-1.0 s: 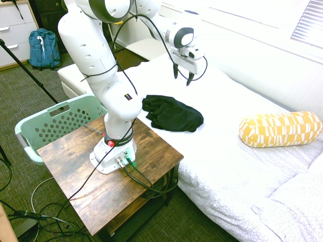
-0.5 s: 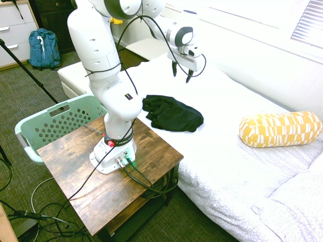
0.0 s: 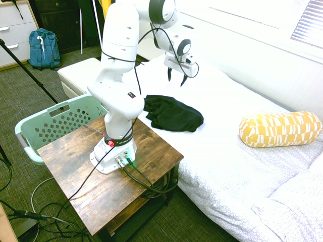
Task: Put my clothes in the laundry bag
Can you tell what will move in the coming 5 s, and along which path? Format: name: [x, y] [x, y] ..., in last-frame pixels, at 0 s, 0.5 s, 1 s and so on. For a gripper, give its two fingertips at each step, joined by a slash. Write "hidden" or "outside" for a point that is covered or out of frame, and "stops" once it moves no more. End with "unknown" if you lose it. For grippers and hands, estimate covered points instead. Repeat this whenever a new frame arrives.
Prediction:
black garment: [173, 113] [173, 113] [173, 113] [173, 114] [173, 114] [173, 114] [173, 114] [173, 113] [154, 101] [126, 83] [91, 92]
robot gripper: [169, 81]/[181, 87] [160, 94]/[172, 99] [160, 112]/[172, 116] [160, 115]/[172, 120] [163, 116]/[172, 120] [165, 114]/[173, 117] [167, 110]/[173, 112] [170, 106]/[173, 107] [150, 86]/[153, 87] [119, 59]/[122, 59] [80, 67]/[83, 66]

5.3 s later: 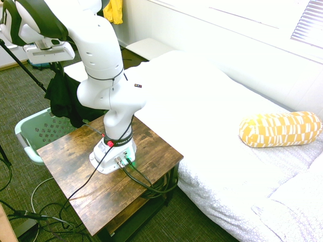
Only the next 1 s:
robot gripper: [58, 76]/[62, 75] [69, 75]/[79, 72] [81, 74]/[95, 69]

